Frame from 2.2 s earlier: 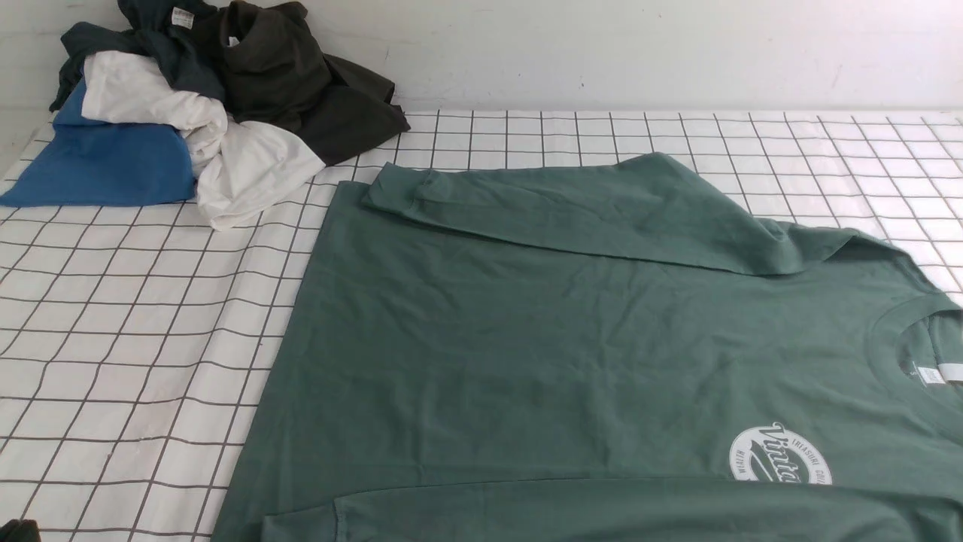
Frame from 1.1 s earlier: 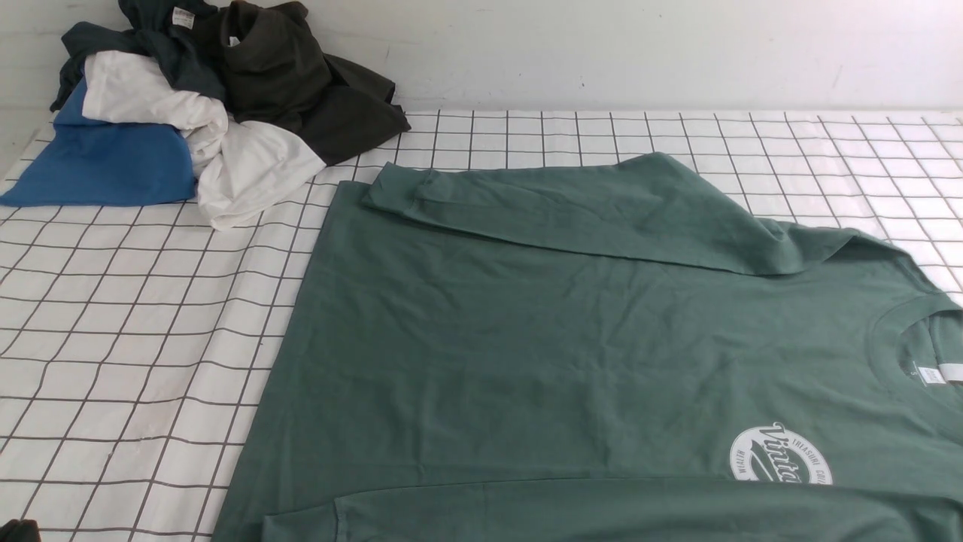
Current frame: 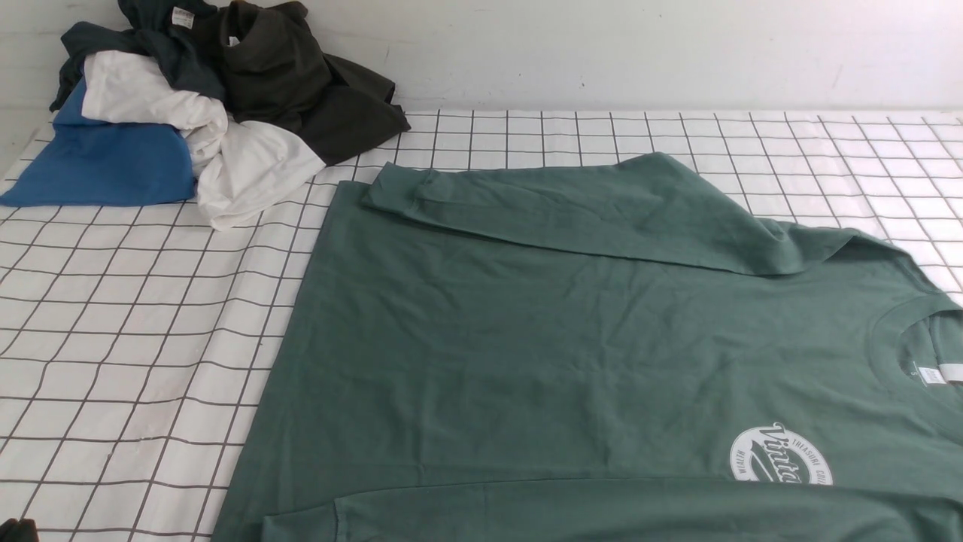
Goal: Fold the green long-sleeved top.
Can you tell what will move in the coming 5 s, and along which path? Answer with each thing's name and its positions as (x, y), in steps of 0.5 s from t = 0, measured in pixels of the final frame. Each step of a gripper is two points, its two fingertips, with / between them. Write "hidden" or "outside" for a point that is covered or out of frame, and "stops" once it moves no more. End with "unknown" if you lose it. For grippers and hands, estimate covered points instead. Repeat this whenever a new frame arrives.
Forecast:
robot's left gripper: (25, 540)/(25, 540) (99, 506)/(99, 506) (76, 469)/(76, 469) (53, 411)/(53, 411) outside (249, 534)/outside (281, 535)/outside (289, 531)/(321, 540) (327, 390)/(329, 391) (348, 226)/(350, 227) (332, 248)/(367, 256)
robot's right gripper: outside outside outside outside (865, 484)/(866, 484) (866, 491)/(866, 491) (865, 485)/(865, 485) (864, 482)/(864, 482) (863, 441)/(863, 441) (922, 431)/(922, 431) (917, 416)/(917, 416)

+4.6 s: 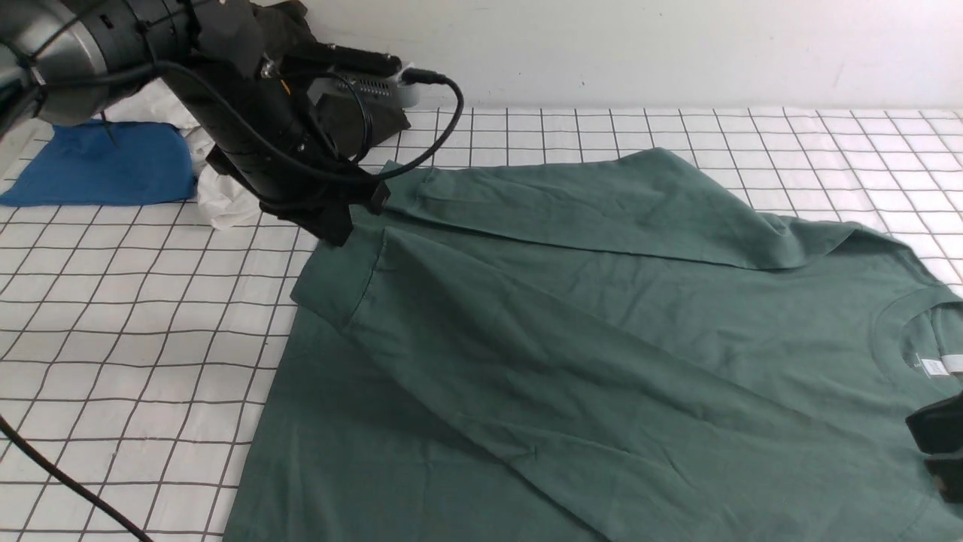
robot's left gripper: (341, 235)/(343, 236) (332, 216)/(374, 224) (354, 182)/(395, 182) (374, 189)/(402, 185) (382, 150)/(383, 150) (319, 164)/(320, 165) (289, 306)/(293, 307) (276, 292)/(320, 311) outside outside outside
robot's right gripper: (924, 432)/(924, 432) (908, 415)/(908, 415) (870, 398)/(870, 398) (868, 398)/(868, 398) (863, 399)/(863, 399) (856, 400)/(857, 400) (871, 420)/(871, 420) (848, 464)/(848, 464) (835, 533)/(835, 533) (853, 514)/(853, 514) (861, 506)/(861, 506)

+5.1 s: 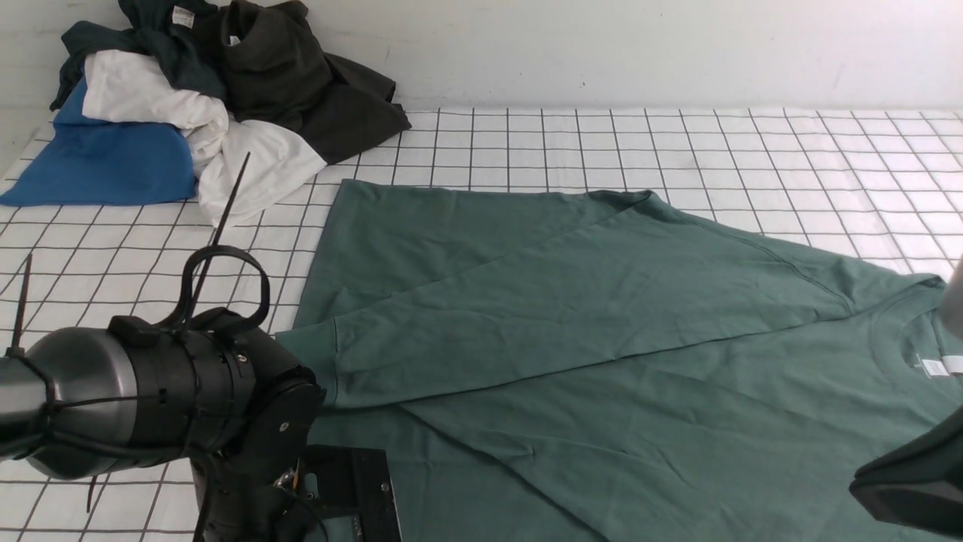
green long-sleeved top: (605, 388) (597, 392) (591, 394) (591, 394) (591, 393) (592, 384) (597, 347) (601, 310) (605, 280) stops
robot's left gripper: outside outside outside outside outside (243, 511)/(243, 512) (259, 248)/(259, 250) (289, 150)/(290, 152) (335, 181)/(336, 183) (322, 164)/(337, 180) (314, 174)/(333, 185)
robot's right gripper: (868, 498)/(868, 498) (838, 491)/(843, 469) outside outside/(897, 519) outside/(892, 532) (896, 497)/(896, 493) (847, 287)/(848, 284) (802, 205)/(804, 202) (777, 233)/(778, 232) (772, 205)/(795, 190) (677, 226)/(693, 220)

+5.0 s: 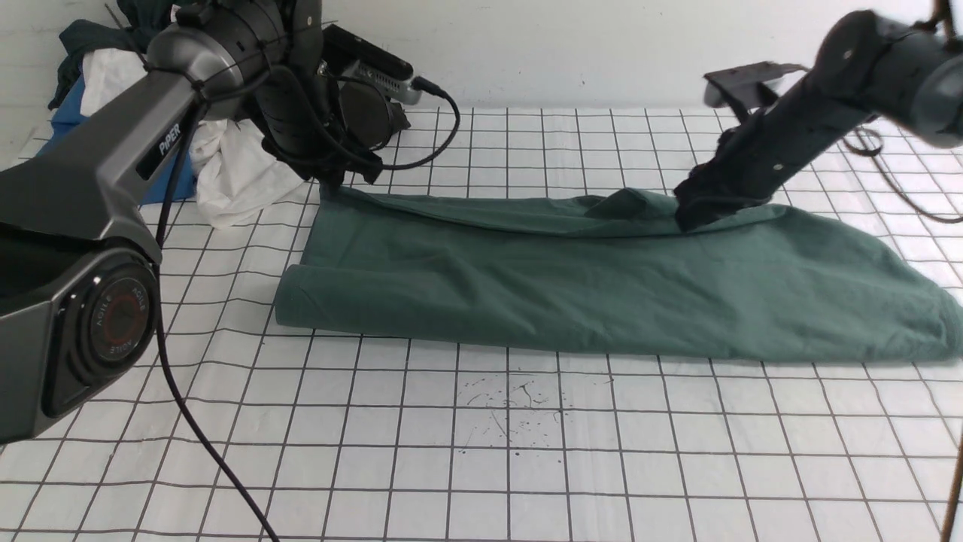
green long-sleeved top: (608, 279) (608, 274) (608, 273) (608, 273) (622, 267) (639, 261) (656, 254) (588, 282) (568, 288) (563, 288) (559, 289)
robot's left gripper: (314, 174)/(333, 185) (326, 194)/(326, 194) (341, 189)/(341, 189) (394, 131)/(394, 131) (395, 134)/(395, 134) (393, 132)/(393, 132) (362, 58)/(362, 58) outside (218, 19)/(218, 19) (434, 175)/(434, 175) (381, 306)/(381, 306)
robot's right gripper: (677, 226)/(693, 220) (647, 180)/(654, 179) (827, 111)/(836, 110) outside (885, 326)/(951, 340) (947, 300)/(950, 300) (910, 66)/(913, 65) (451, 190)/(452, 189) (396, 179)/(442, 157) (652, 176)/(659, 173) (664, 345)/(665, 345)

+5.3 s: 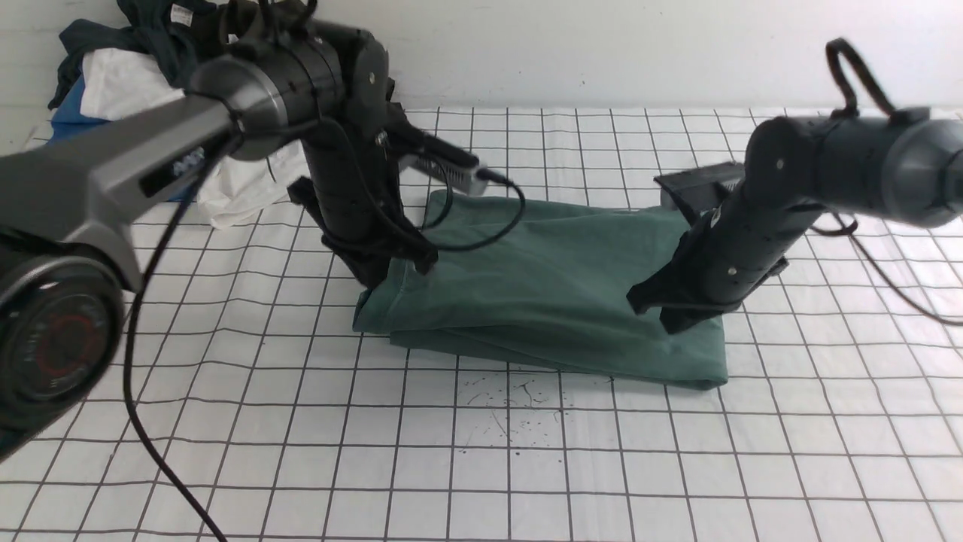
robot's left gripper: (375, 280)/(375, 280) (202, 122)/(202, 122) (5, 452)/(5, 452) outside outside outside outside outside outside outside outside
robot's right gripper: (669, 326)/(669, 326) (876, 1)/(876, 1) outside outside outside outside outside outside stops

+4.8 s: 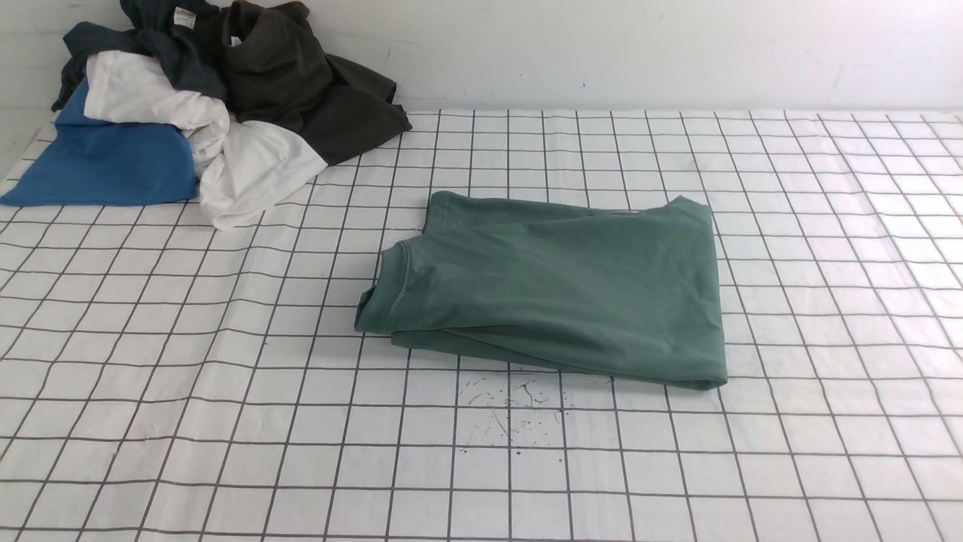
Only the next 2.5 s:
robot's left gripper: outside (3, 539)/(4, 539) stops

